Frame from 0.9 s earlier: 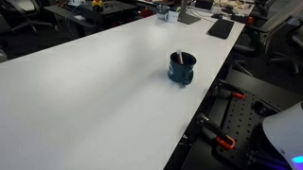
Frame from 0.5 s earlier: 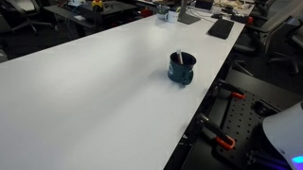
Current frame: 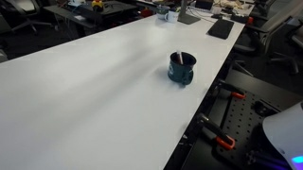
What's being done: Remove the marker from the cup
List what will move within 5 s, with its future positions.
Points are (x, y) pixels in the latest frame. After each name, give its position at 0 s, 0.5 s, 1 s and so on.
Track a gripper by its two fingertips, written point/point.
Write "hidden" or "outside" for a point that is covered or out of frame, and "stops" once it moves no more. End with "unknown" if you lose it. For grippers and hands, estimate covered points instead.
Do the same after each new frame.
gripper: outside outside (209, 18)/(193, 25) (205, 19)/(188, 24) (198, 27)/(183, 33) (190, 43)/(179, 48) (185, 51)/(175, 55) (183, 53)/(175, 57) (185, 55)/(177, 59) (184, 61)/(180, 63) (184, 61)/(182, 62)

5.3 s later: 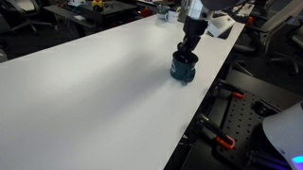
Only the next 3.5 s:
marker with orange-red cap: (185, 60) (186, 47) (179, 40) (174, 51) (175, 64) (179, 75) (167, 80) (164, 86)
gripper: (185, 60)/(183, 61) (187, 47)/(185, 48) (181, 36)/(178, 37) (172, 48)/(170, 50) (177, 70)/(175, 72) (182, 77)/(181, 80) (166, 80)/(164, 83) (165, 84)/(163, 87)

